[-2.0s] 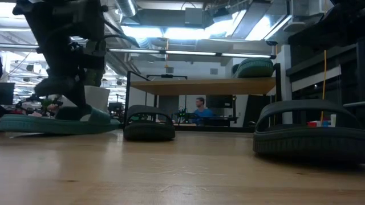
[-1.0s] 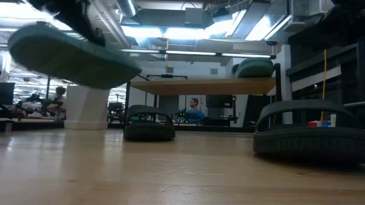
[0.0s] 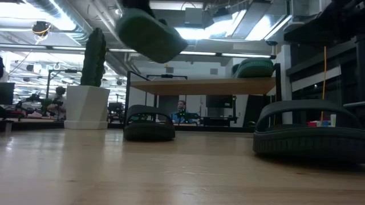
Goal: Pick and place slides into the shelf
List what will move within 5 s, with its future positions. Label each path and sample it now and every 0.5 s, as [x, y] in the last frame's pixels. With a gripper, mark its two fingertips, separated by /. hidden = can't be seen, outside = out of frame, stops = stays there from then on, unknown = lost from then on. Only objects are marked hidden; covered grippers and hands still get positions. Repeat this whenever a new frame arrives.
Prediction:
green slide: [152, 35] [183, 50] [197, 58] [199, 61] [203, 64] [206, 66] [208, 66] [212, 68] [215, 70] stops
robot's left gripper: [157, 25]/[157, 25] [187, 39]/[187, 39] [201, 46]/[201, 46] [198, 49]/[198, 49] [206, 57]/[206, 57] [208, 56]/[208, 56] [209, 53]/[210, 54] [207, 53]/[210, 55] [207, 52]/[209, 55] [196, 61]/[196, 61] [194, 69]/[194, 69]

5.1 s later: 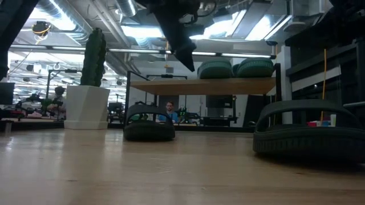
robot's left gripper: [193, 71]/[193, 71] [195, 82]/[195, 82] [201, 79]/[201, 79] [200, 79]/[200, 79] [191, 68]/[191, 68] [175, 27]/[175, 27] [150, 41]/[150, 41] [119, 48]/[119, 48] [108, 59]/[108, 59] stops
robot's right gripper: [287, 44]/[287, 44] [287, 44]/[287, 44] [287, 44]/[287, 44] [287, 44]/[287, 44] [287, 44]/[287, 44] [287, 45]/[287, 45] [287, 43]/[287, 43] [289, 41]/[289, 42] [283, 49]/[283, 49] [280, 39]/[279, 40] [278, 32]/[277, 33]

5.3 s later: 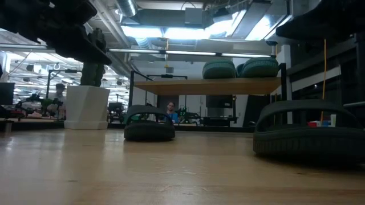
robot's left gripper: [111, 63]/[111, 63] [120, 58]/[120, 58] [125, 37]/[125, 37] [138, 44]/[138, 44] [133, 50]/[133, 50] [127, 67]/[127, 67] [146, 71]/[146, 71] [151, 67]/[154, 72] [157, 67]/[160, 73] [146, 91]/[147, 99] [150, 100]/[151, 108]
robot's right gripper: [278, 33]/[278, 33] [278, 33]/[278, 34] [278, 32]/[278, 33] [281, 31]/[280, 32] [281, 34]/[281, 35] [281, 34]/[281, 35] [281, 36]/[281, 37] [283, 43]/[282, 43] stops

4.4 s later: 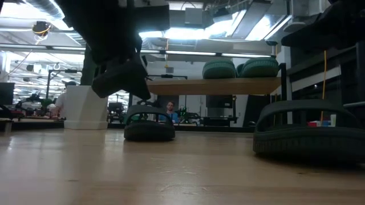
robot's left gripper: [146, 90]/[148, 98] [150, 99]/[151, 107] [152, 100]/[154, 108] [155, 103]/[156, 111] [154, 109]/[155, 117] [153, 110]/[154, 118] [153, 112]/[154, 115] [152, 114]/[152, 118] [151, 113]/[152, 122] [149, 112]/[150, 122] [151, 110]/[153, 119]

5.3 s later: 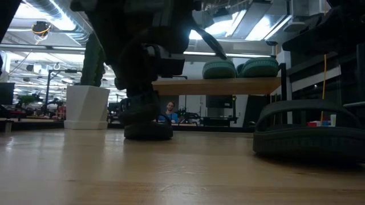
black slide: [148, 125] [148, 125] [149, 125] [149, 124] [148, 123] [146, 116] [143, 87] [138, 60] [146, 45] [161, 15] [167, 8]
robot's left gripper: [151, 109]/[152, 118] [151, 107]/[152, 116] [151, 108]/[152, 117] [151, 110]/[152, 116] [151, 113]/[151, 113] [148, 104]/[148, 104] [142, 61]/[142, 61] [135, 35]/[135, 35] [144, 21]/[144, 21] outside outside

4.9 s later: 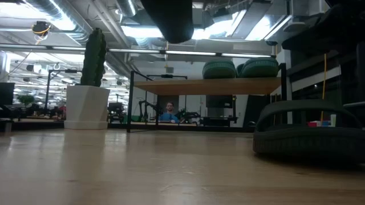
black slide: [167, 6] [167, 17] [168, 25] [162, 23] [153, 17] [144, 12] [151, 18] [161, 27] [171, 36] [177, 50] [180, 58]
robot's left gripper: outside outside [166, 7]/[166, 7] [163, 9]/[163, 9] outside outside outside [142, 2]/[142, 2] [165, 22]/[165, 22] [177, 33]/[177, 33] [181, 44]/[181, 44]
robot's right gripper: [284, 47]/[284, 47] [284, 47]/[284, 47] [282, 48]/[282, 48] [274, 54]/[273, 54] [274, 54]/[273, 55] [273, 51]/[273, 52] [272, 44]/[271, 45] stops

